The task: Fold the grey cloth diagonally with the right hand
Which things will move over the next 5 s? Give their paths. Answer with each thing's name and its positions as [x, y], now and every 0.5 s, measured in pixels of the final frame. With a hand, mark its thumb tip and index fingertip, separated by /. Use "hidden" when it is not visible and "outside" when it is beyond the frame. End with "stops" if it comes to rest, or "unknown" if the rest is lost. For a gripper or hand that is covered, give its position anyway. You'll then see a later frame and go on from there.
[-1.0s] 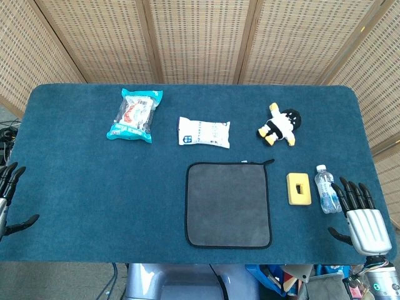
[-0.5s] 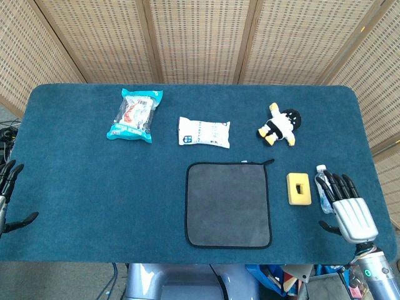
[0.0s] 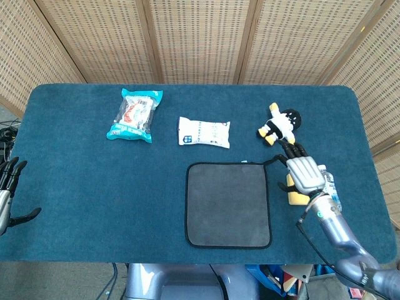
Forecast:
grey and green cloth: [228, 205] [228, 205] [228, 205] [228, 205] [228, 205] [228, 205] [228, 207] [227, 210] [226, 215] [227, 220] [228, 223]
right robot hand: [279, 183]/[275, 156] [249, 166]/[246, 148] [241, 170]/[237, 155] [242, 171]/[238, 161] [242, 171]/[238, 164] [242, 171]/[238, 165] [242, 176]/[239, 170] [236, 187]/[232, 181] [235, 199]/[231, 193] [237, 212]/[233, 207] [241, 223]/[237, 218]

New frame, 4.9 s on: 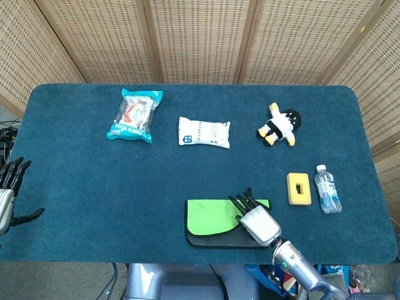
right robot hand: [241, 223]/[236, 217] [244, 226]/[241, 221] [244, 228]/[240, 222] [244, 231]/[233, 219] [247, 229]/[234, 214] [248, 224]/[236, 212] [244, 217]/[239, 210] [251, 221]/[246, 214] [254, 231]/[249, 225] [255, 236]/[251, 230] [256, 239]/[251, 233]

